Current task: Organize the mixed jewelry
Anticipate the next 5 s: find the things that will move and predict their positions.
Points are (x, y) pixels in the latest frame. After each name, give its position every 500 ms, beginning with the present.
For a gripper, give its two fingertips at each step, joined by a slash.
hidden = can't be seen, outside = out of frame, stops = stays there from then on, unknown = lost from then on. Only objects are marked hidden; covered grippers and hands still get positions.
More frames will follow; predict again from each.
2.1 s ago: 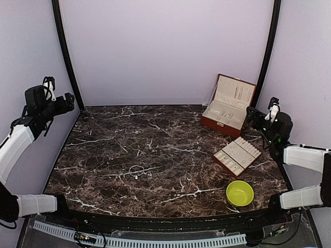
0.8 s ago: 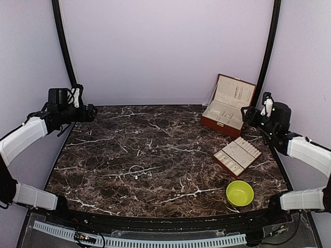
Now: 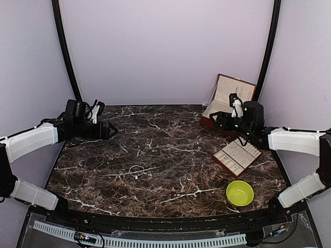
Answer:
thin silver bracelet: (137, 171) (137, 171) (137, 171) (137, 171) (137, 171) (137, 171) (137, 171) (137, 171) (140, 170) (151, 162) (161, 165)
robot's left gripper: (106, 131)/(117, 131) (124, 153)/(132, 156) (133, 168)/(140, 171) (138, 171)/(142, 174) (138, 172)/(141, 176) (137, 172)/(139, 175) (137, 174)/(138, 176) (139, 176)/(139, 176) (140, 176)/(141, 177) (154, 165)/(154, 166) (162, 171)/(162, 172)
robot's right gripper: (210, 116)/(223, 117) (209, 115)/(222, 117) (210, 117)/(222, 118) (212, 118)/(225, 119) (213, 116)/(226, 118) (213, 116)/(226, 118) (213, 116)/(226, 118) (213, 117)/(226, 118) (209, 121)/(221, 122) (193, 134)/(204, 135) (174, 152)/(183, 154)

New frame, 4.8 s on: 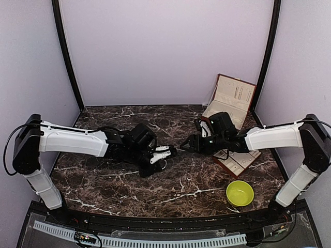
thin silver bracelet: (160, 164) (162, 166) (162, 166) (162, 166) (168, 160) (187, 140) (205, 133) (222, 128) (234, 121) (236, 112) (237, 112)
robot's left gripper: (160, 169)/(161, 170) (162, 174)/(162, 175) (163, 173)/(163, 174) (163, 173)/(163, 174) (161, 164)/(165, 177) (158, 149)/(165, 166) (145, 137)/(155, 149) (123, 125)/(134, 130) (89, 117)/(101, 115) (82, 119)/(95, 117) (81, 118)/(94, 117)
robot's right gripper: (181, 147)/(191, 149) (165, 158)/(173, 160) (164, 164)/(169, 165) (162, 165)/(164, 165) (165, 160)/(165, 160) (189, 138)/(189, 138) (210, 128)/(210, 128) (226, 125)/(226, 125) (238, 120)/(238, 120) (239, 106)/(239, 107) (242, 104)/(242, 104)

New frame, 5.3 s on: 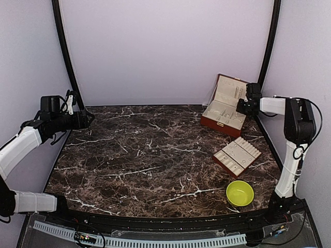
robot's right gripper: (241, 109)/(241, 109) (238, 113)/(238, 113) (237, 116)/(237, 116) (236, 115)/(239, 116) (237, 114)/(242, 116) (236, 112)/(247, 115) (239, 109)/(252, 113) (242, 107)/(256, 112) (246, 104)/(261, 109) (243, 104)/(257, 109) (225, 112)/(237, 115)

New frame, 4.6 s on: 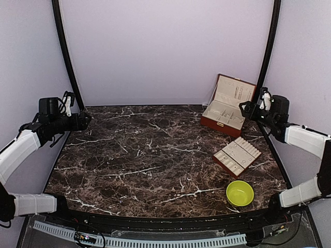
small silver earring: (119, 177) (119, 177) (119, 177) (119, 177) (119, 177) (119, 177) (119, 177) (119, 170) (119, 166) (119, 166) hidden
robot's left gripper: (76, 119)/(91, 118) (86, 123)/(99, 123) (115, 151)/(125, 156) (111, 171)/(118, 174) (112, 176)/(117, 177) (115, 176)/(118, 177) (116, 175)/(117, 175) (117, 164)/(118, 164) (125, 153)/(125, 153) (124, 157)/(126, 158) (118, 162)/(121, 163)
robot's right gripper: (240, 105)/(253, 109) (221, 112)/(233, 114) (212, 119)/(223, 120) (212, 119)/(222, 121) (212, 119)/(222, 121) (212, 119)/(222, 121) (212, 120)/(223, 122) (212, 120)/(223, 122) (207, 124)/(217, 125) (203, 127)/(213, 129) (202, 128)/(212, 129)

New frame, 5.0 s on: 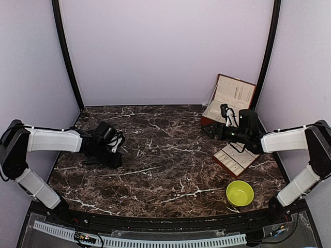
small silver earring: hidden hidden hidden (122, 164) (124, 159) (135, 151) (154, 138) (158, 135) (158, 137) stops
robot's left gripper: (118, 164)/(121, 165) (117, 167)/(120, 168) (119, 165)/(122, 166) (119, 162)/(121, 162) (122, 157)/(123, 157) (133, 151)/(134, 152) (151, 139)/(152, 140) (156, 136)/(156, 137) (156, 139)/(156, 139) (157, 140)/(157, 141) (157, 141)/(157, 142)
robot's right gripper: (202, 128)/(212, 129) (202, 128)/(212, 129) (201, 128)/(211, 130) (201, 128)/(211, 129) (201, 128)/(210, 130) (191, 132)/(199, 132) (189, 129)/(193, 129) (185, 132)/(186, 131) (176, 136)/(175, 135) (166, 137)/(165, 135) (163, 142)/(162, 141)

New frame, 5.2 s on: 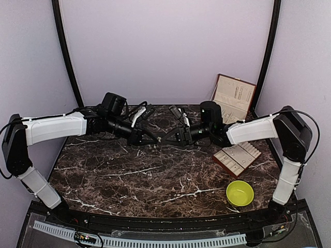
small silver earring: (159, 139) (159, 139) (162, 137) (173, 129) (195, 118) (224, 106) (226, 107) (224, 112) stops
robot's left gripper: (157, 141)/(157, 142) (157, 142)/(158, 142) (157, 141)/(158, 143) (151, 134)/(155, 139) (136, 121)/(141, 126) (132, 121)/(137, 125) (127, 118)/(135, 123) (115, 114)/(124, 117) stops
robot's right gripper: (162, 142)/(161, 141) (160, 143)/(160, 142) (160, 142)/(160, 142) (168, 135)/(168, 135) (201, 116)/(201, 116) (225, 106)/(226, 107) (227, 108)/(228, 108) (226, 112)/(226, 113) (225, 114)/(225, 114) stops

